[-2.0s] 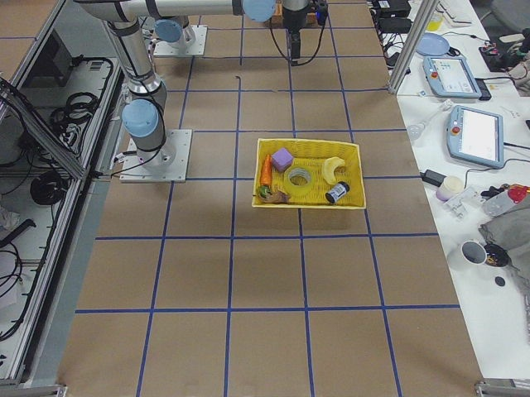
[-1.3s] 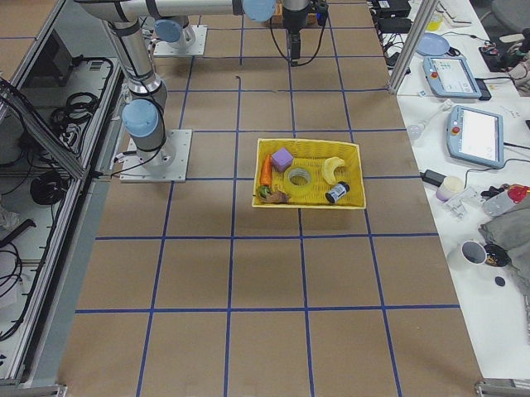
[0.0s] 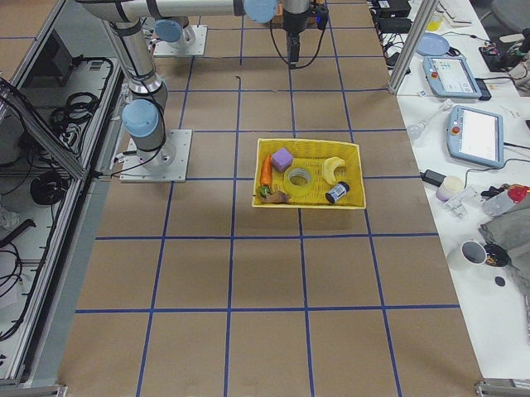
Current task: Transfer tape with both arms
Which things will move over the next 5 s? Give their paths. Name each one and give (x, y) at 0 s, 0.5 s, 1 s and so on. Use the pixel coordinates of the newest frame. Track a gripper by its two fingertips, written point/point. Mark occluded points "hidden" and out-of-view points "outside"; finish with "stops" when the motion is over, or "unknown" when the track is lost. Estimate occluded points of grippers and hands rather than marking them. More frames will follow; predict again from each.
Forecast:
yellow tape roll: (298, 180) (298, 180) (298, 180) (298, 180) (298, 180) (305, 172) (312, 161) (312, 138) (306, 106) (299, 77) (291, 81)
robot's right gripper: (291, 52)/(292, 69) (301, 67)/(303, 84) (306, 117)/(312, 137) (303, 166)/(313, 185) (298, 180)/(307, 196) (300, 188)/(302, 192) (315, 178)/(317, 182) (324, 126)/(326, 131) (313, 86)/(313, 89) (300, 81)/(300, 84) (284, 85)/(285, 88)

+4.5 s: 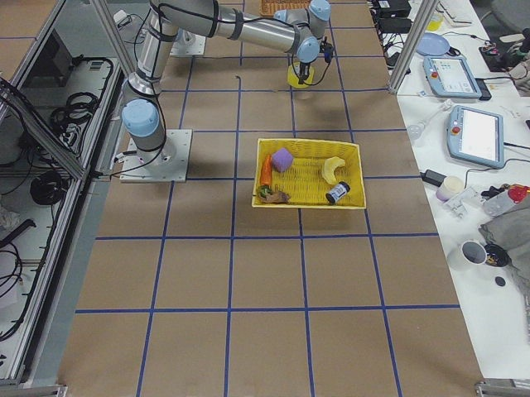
yellow tape roll: (300, 77) (292, 80) (284, 84) (275, 87) (275, 88) (275, 88) (275, 88) (275, 88) (275, 88) (275, 88) (277, 80)
robot's left gripper: outside outside outside outside outside (278, 6)/(281, 17) (268, 39)/(270, 50) (271, 54)/(273, 66) (276, 67)/(277, 79) (277, 75)/(279, 87) (278, 79)/(279, 84)
robot's right gripper: (301, 81)/(301, 84) (286, 85)/(286, 88) (275, 92)/(275, 95) (281, 85)/(281, 95) (294, 63)/(294, 78) (296, 56)/(296, 72) (292, 52)/(292, 70) stops

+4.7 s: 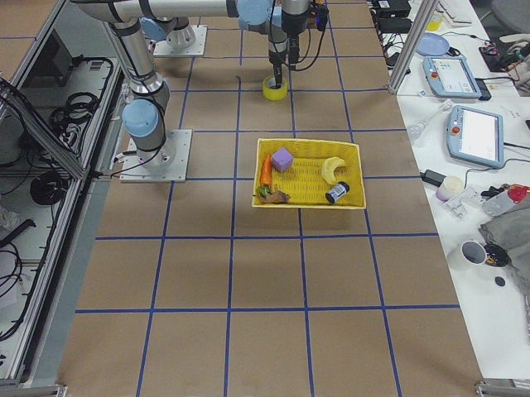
yellow tape roll: (275, 88) (279, 73) (283, 58) (285, 28) (285, 7) stops
robot's left gripper: (277, 78)/(279, 87) (279, 77)/(279, 80) (283, 51)/(283, 54) (289, 15)/(290, 18) outside outside outside/(285, 1) outside outside outside/(293, 1) outside/(288, 5)

